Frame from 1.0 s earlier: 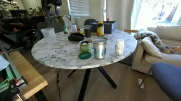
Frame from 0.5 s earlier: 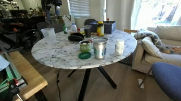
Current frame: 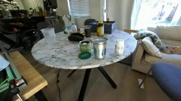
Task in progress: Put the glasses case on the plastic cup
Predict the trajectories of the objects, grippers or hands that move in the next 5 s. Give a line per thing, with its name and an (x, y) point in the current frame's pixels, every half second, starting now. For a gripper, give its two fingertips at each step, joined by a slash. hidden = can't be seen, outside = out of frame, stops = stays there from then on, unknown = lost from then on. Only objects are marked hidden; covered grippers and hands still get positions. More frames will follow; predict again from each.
black glasses case: (76, 37) (76, 37) (76, 37) (76, 37) (76, 37) (77, 37) (76, 34) (76, 29) (73, 23) (68, 22) (65, 20)
gripper: (54, 16)/(49, 17) (59, 19)/(57, 18) (62, 23)/(62, 20) (70, 31)/(71, 27) (70, 34)/(72, 30) (72, 37)/(74, 33) (75, 39)/(75, 38) (75, 33)/(75, 32) (71, 26)/(71, 25) (68, 26)/(68, 25) (67, 23)/(67, 22)

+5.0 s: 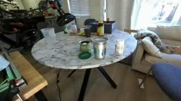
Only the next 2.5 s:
black glasses case: (65, 20) (60, 16) (53, 20) (51, 22) (49, 26) (48, 26)
gripper: (67, 23)/(67, 22) (63, 20)/(63, 19) (58, 23)/(57, 23) (56, 24)/(55, 24) (55, 26)/(52, 26) (57, 24)/(48, 22)

